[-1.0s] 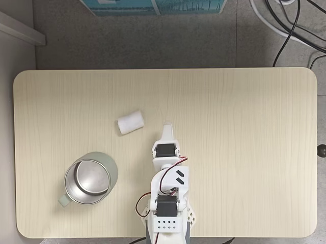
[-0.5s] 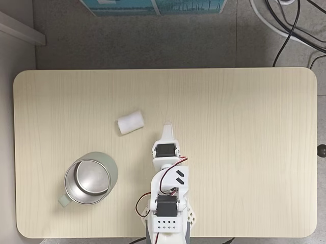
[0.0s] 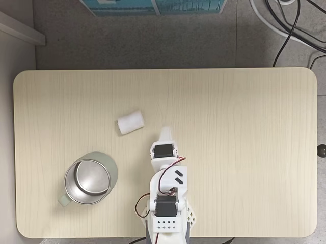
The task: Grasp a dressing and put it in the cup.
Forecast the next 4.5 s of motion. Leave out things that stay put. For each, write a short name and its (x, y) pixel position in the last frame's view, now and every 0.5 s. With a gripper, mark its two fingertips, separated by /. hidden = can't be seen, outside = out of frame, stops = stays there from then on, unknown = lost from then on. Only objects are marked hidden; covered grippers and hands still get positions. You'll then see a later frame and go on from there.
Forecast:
white gauze dressing roll: (130, 123) (130, 123) (130, 123) hidden hidden (125, 135) (106, 157) (99, 167) (96, 173) (94, 178)
white robot gripper: (166, 126)/(166, 129) (147, 121)/(151, 134) (132, 117)/(140, 137) (129, 117)/(136, 133) (128, 119)/(133, 131) (123, 128)/(129, 138) (101, 153)/(110, 161) (86, 167)/(102, 174) (73, 177)/(96, 184) (63, 186)/(92, 192)

